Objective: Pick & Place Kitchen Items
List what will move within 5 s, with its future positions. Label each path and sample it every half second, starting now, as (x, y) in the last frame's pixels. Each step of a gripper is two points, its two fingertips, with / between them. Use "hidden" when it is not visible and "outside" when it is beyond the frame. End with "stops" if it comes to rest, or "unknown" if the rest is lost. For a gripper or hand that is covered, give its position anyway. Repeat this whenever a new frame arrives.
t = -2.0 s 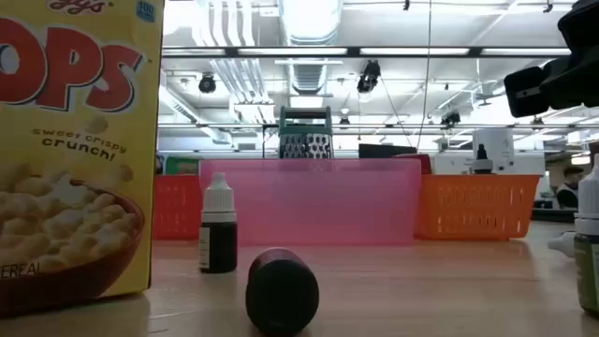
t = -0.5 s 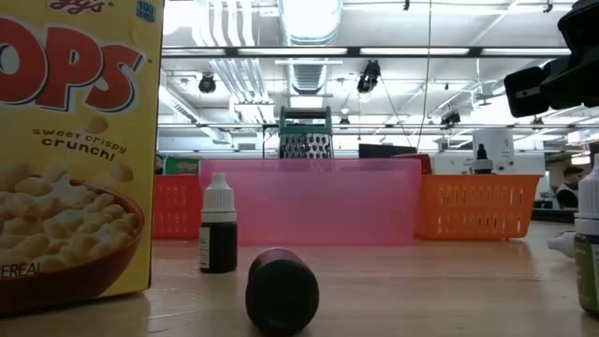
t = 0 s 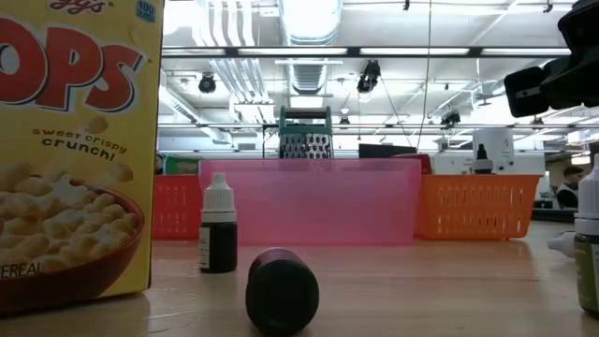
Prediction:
robot's right gripper: (548, 91)/(547, 91) (548, 91)/(547, 91) outside outside (449, 15)/(449, 15) (440, 27)/(440, 27) (429, 65)/(435, 69) (418, 120)/(429, 122) (416, 133)/(426, 137) (419, 143)/(428, 146) (414, 164)/(424, 165)

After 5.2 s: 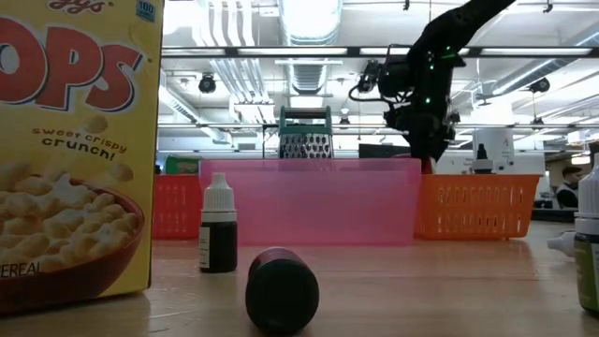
red Froot Loops cereal box: (412, 190) (412, 190) (409, 167) (407, 143) (383, 115) (355, 98) (337, 134) (339, 158) (339, 171) (340, 177) (340, 179)
robot's right gripper: (416, 174)/(425, 173) (419, 185)/(424, 184) (422, 184)/(425, 184) (416, 148)/(419, 150) (391, 84)/(391, 93) (360, 92)/(359, 100) (347, 136)/(346, 142) (346, 157)/(346, 163) (348, 163)/(349, 167) (347, 169)/(347, 173) (349, 173)/(349, 176)

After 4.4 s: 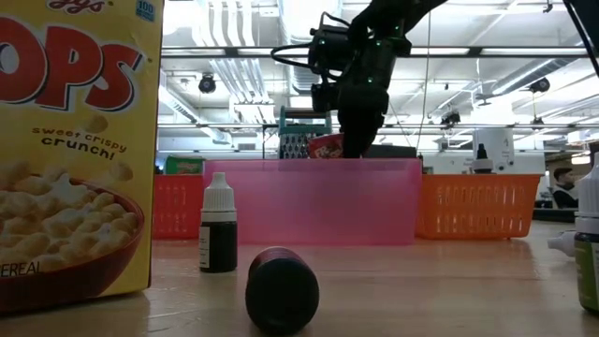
robot's right gripper: (345, 167)/(345, 170) (349, 174)/(348, 177) (354, 163)/(353, 168) (352, 114)/(350, 123) (394, 6)/(385, 27) outside outside outside outside outside outside

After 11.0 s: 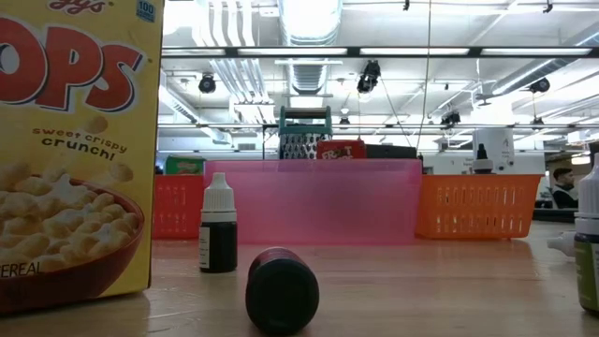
purple Raisin Bran cereal box: hidden hidden hidden hidden hidden (494, 37) (400, 70) (342, 115) (343, 160) (348, 176) (347, 183)
robot's right gripper: outside outside outside outside outside (517, 17)/(493, 18) (396, 51)/(389, 53) (355, 98)/(351, 100) (353, 142)/(351, 143) (357, 157)/(354, 158) (359, 156)/(356, 157)

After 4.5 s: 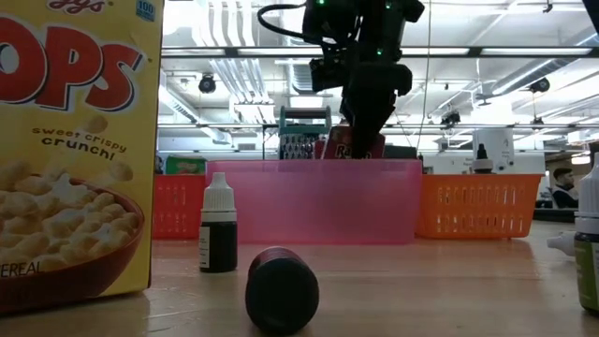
robot's right gripper: (357, 157)/(354, 158) (359, 156)/(356, 157) (365, 118)/(362, 124) (388, 53)/(385, 62) (407, 18)/(404, 23) (404, 16)/(403, 19) (450, 4)/(448, 10) (466, 37)/(462, 47) (453, 24)/(448, 37) (438, 26)/(436, 33) (420, 37)/(420, 40)

